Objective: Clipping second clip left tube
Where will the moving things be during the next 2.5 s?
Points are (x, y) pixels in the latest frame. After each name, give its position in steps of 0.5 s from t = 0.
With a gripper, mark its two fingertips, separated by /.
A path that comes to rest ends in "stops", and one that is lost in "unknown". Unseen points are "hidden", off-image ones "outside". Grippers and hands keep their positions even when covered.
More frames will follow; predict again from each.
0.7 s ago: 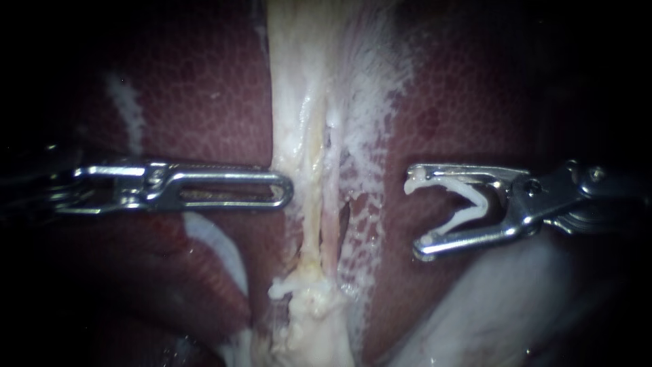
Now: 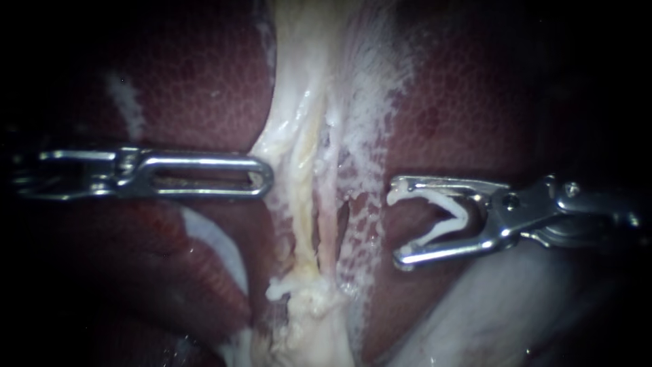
white surgical clip: (430, 220) (371, 250) (337, 267) (315, 272) (299, 273) (283, 274)
yellowish tissue tube: (303, 197) (288, 196) stops
left gripper: (273, 176)/(268, 182) (254, 170)/(249, 176) (254, 174)/(249, 179) stops
right gripper: (391, 183)/(396, 263) (336, 218)/(339, 288) (307, 239)/(304, 303) (288, 246)/(279, 303) (268, 255)/(263, 295) (248, 265)/(248, 287)

